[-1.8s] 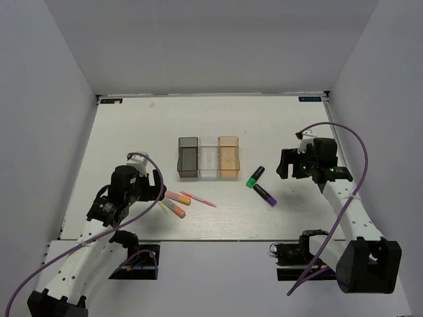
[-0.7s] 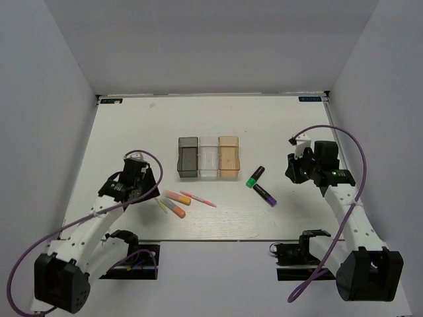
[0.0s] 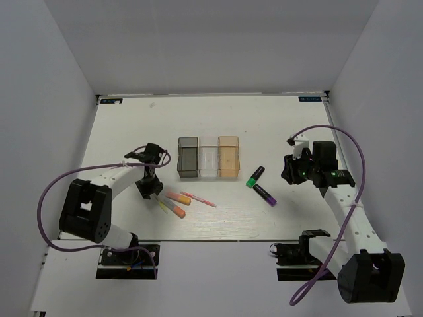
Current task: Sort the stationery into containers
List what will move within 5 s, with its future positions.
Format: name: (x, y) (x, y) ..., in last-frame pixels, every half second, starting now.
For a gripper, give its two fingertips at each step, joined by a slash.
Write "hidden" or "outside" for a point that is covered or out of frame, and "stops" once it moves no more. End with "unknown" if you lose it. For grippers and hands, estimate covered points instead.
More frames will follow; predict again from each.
thin yellow pen: (158, 200) (154, 202) (159, 178) (175, 152) (188, 150) hidden hidden (191, 157) stops
robot's left gripper: (149, 197)/(155, 194) (153, 196)/(154, 196) (149, 170)/(149, 170) (180, 142)/(180, 142) (186, 145)/(192, 144) (191, 151)/(191, 151) (195, 197)/(201, 195) (196, 199)/(202, 194) (197, 201)/(202, 196) (197, 201)/(200, 199) (199, 203)/(199, 203)
robot's right gripper: (282, 175)/(287, 172) (282, 175)/(287, 172) (283, 174)/(283, 174) (280, 175)/(284, 173) (277, 177)/(286, 173) (280, 177)/(280, 177) (273, 181)/(282, 176) stops

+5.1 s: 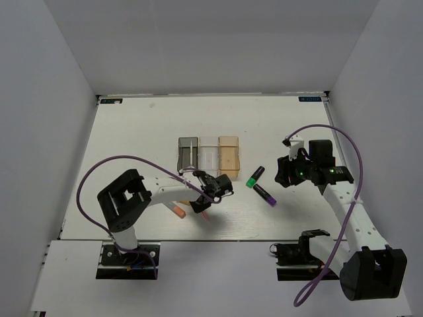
thin pink pen: (199, 205) (193, 178) (191, 153) (194, 153) (196, 157) stops
black marker with purple cap: (265, 195) (265, 195) (265, 195) (265, 195) (265, 195) (265, 195) (266, 192) (260, 189) (225, 164) (203, 148) (207, 159)
robot's left gripper: (199, 207)/(199, 207) (201, 192)/(201, 192) (182, 146)/(182, 146) (187, 147)/(194, 147) (176, 154)/(184, 153) (150, 203)/(166, 199) (149, 209)/(164, 205) (152, 210)/(166, 205) (155, 212)/(168, 206) stops
robot's right gripper: (276, 179)/(285, 174) (276, 179)/(285, 174) (275, 179)/(285, 174) (274, 181)/(285, 175) (270, 188)/(278, 181) (259, 197)/(267, 187) (263, 192)/(266, 188) (262, 201)/(264, 197) (214, 161)/(216, 159) (199, 141)/(202, 140) (203, 138)/(207, 136)

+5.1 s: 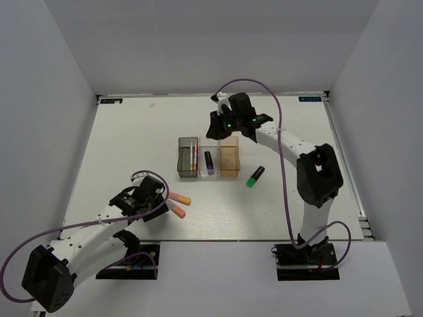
black marker with green cap: (255, 176) (255, 176) (255, 176) (256, 178) (258, 183) (245, 179) (211, 147) (202, 141) (205, 154) (207, 159) (207, 159)
robot's left gripper: (156, 214)/(166, 209) (157, 212)/(165, 208) (157, 218)/(165, 214) (157, 218)/(165, 215) (158, 218)/(165, 214) (160, 217)/(167, 214) (161, 216)/(168, 213) (160, 214)/(168, 209) (160, 214)/(169, 208) (163, 210)/(172, 203) (169, 206)/(174, 202)
robot's right gripper: (207, 135)/(209, 134) (260, 162)/(259, 155) (261, 179)/(255, 169) (261, 178)/(254, 170) (264, 185)/(261, 182) (246, 188)/(244, 184) (204, 144)/(207, 142) (201, 145)/(205, 144) (203, 152)/(208, 150) (214, 141)/(214, 141) (230, 165)/(239, 160)

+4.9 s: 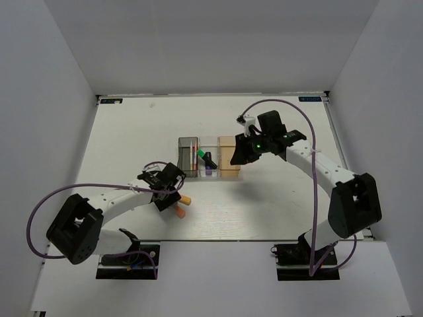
orange and grey highlighter: (174, 206) (187, 198) (210, 174) (231, 142) (229, 158) (229, 164) stops
amber and pink highlighter: (177, 196) (177, 196) (177, 196) (177, 196) (177, 196) (177, 196) (177, 195) (175, 198) (183, 190) (226, 157) (233, 157)
robot's left gripper: (167, 206)/(175, 201) (170, 207)/(174, 204) (209, 160)/(215, 159) (229, 140)/(234, 140) (228, 143)/(228, 143) (172, 185)/(186, 180) (170, 197)/(183, 190) (173, 199)/(179, 196) (177, 193)/(182, 192) (225, 151)/(230, 151) (223, 147)/(234, 148)
robot's right gripper: (231, 162)/(234, 160) (240, 164)/(249, 159) (263, 160)/(266, 159) (272, 159)/(277, 158) (272, 159)/(279, 157) (273, 160)/(280, 158) (273, 160)/(280, 158) (273, 161)/(280, 159) (275, 161)/(275, 161) (275, 162)/(275, 162) (270, 165)/(281, 163)

